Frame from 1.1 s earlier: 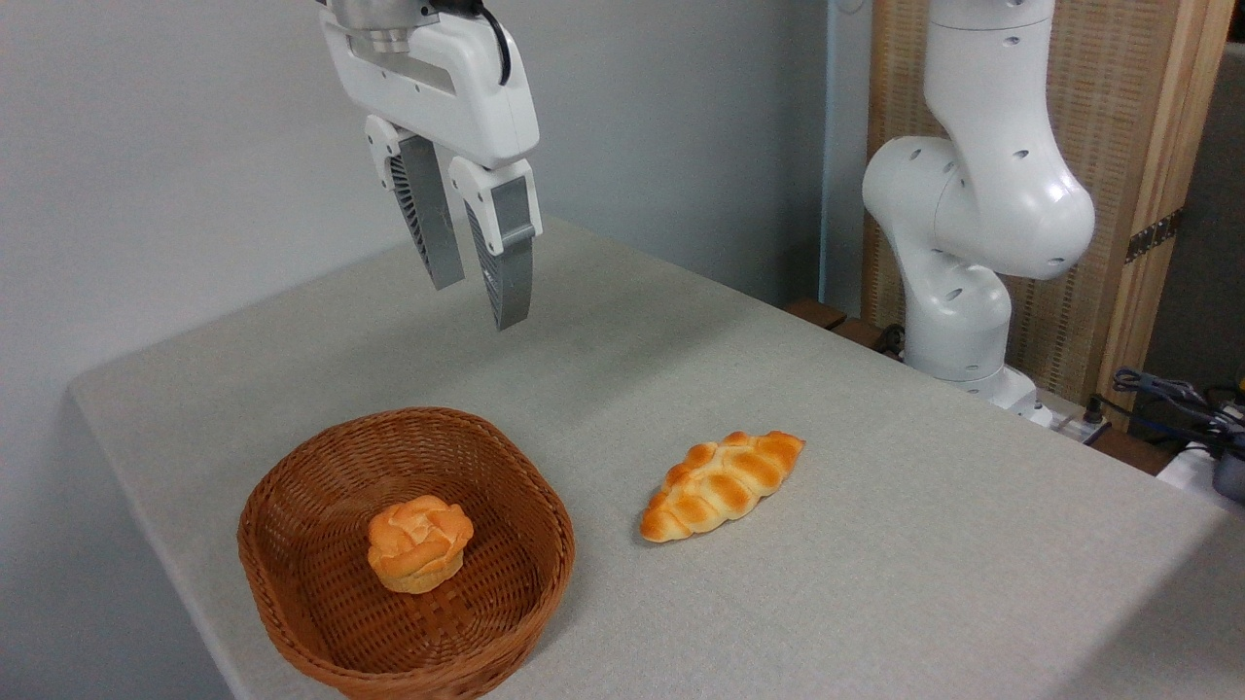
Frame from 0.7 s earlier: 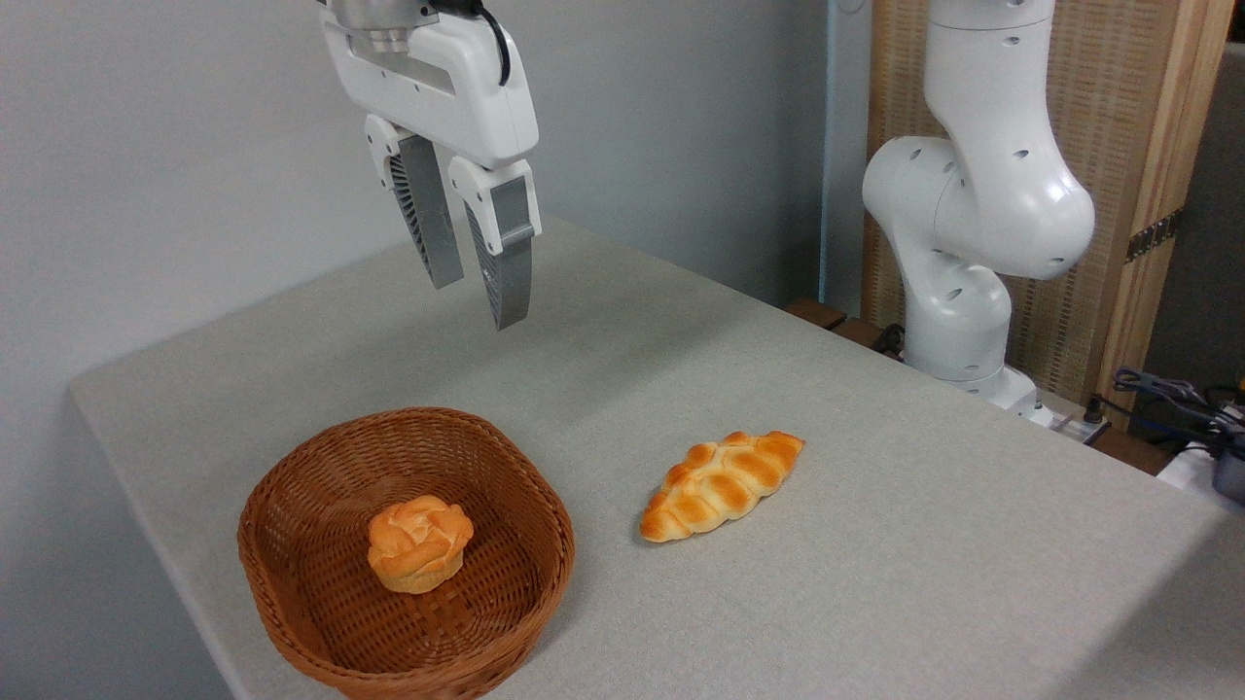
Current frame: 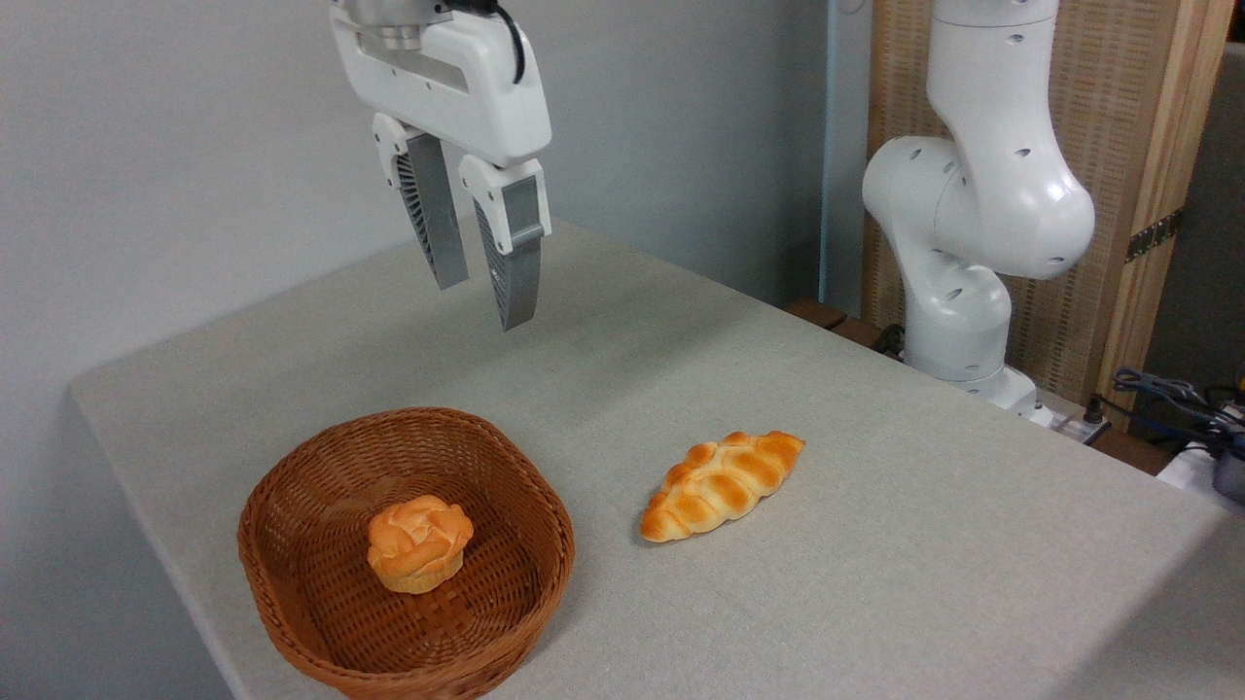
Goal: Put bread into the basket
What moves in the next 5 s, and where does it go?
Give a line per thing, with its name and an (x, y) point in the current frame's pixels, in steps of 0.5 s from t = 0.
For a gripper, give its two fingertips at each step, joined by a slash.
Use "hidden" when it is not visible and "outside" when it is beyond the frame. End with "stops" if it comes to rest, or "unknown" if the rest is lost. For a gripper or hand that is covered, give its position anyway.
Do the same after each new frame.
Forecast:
long braided bread: (722, 484) (722, 484) (722, 484) (722, 484) (722, 484) (722, 484) (722, 483) (727, 480) (736, 479) (743, 465) (622, 427)
robot gripper: (453, 284)/(517, 325) (580, 370)/(639, 420) (638, 429)/(698, 478) (640, 446)/(696, 497) (644, 459)/(699, 511) (665, 470)/(719, 520) (682, 474)/(737, 522) (697, 471)/(749, 515) (704, 471)/(746, 506) (706, 452)/(746, 487) (588, 408)/(627, 446)

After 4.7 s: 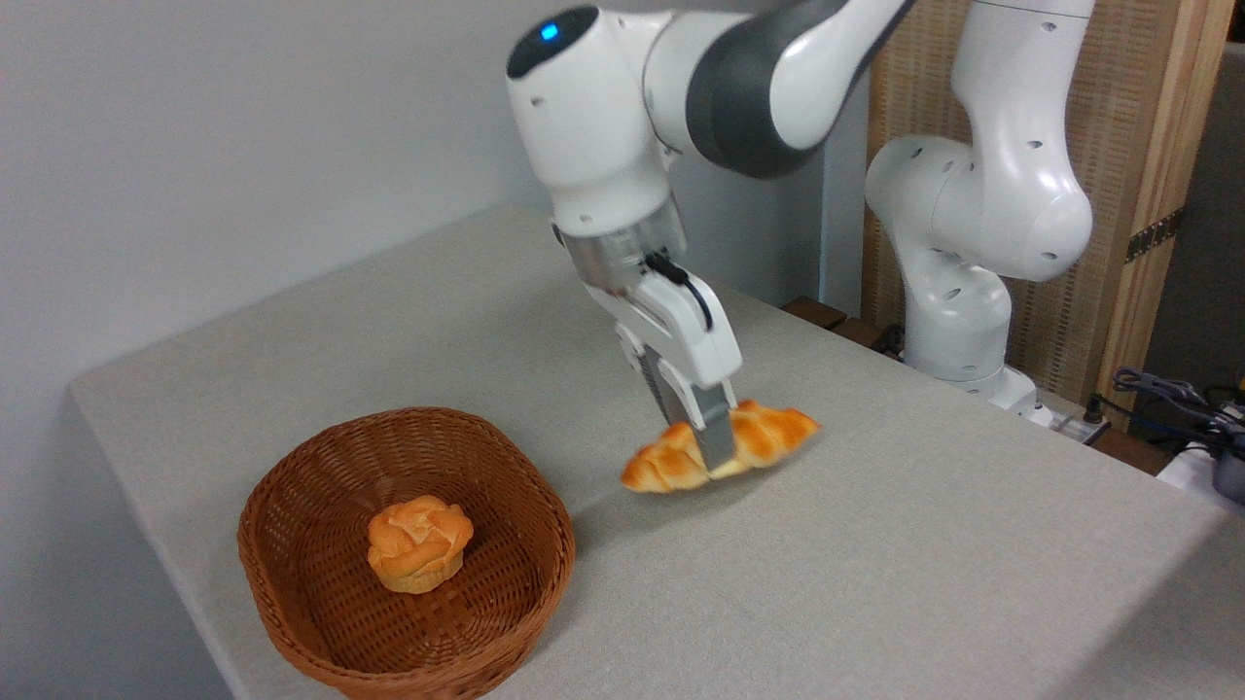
long braided bread: (720, 447) (556, 414) (459, 444) (362, 474) (397, 529) (428, 602) (434, 616) stops
robot gripper: (681, 428)/(722, 465) (525, 395)/(564, 434) (428, 422)/(475, 467) (331, 449)/(385, 500) (342, 453)/(414, 504) (344, 424)/(419, 476) (379, 303)/(456, 355) (427, 290)/(499, 338) (461, 308)/(530, 351) (477, 316)/(546, 356) (485, 310)/(555, 349)

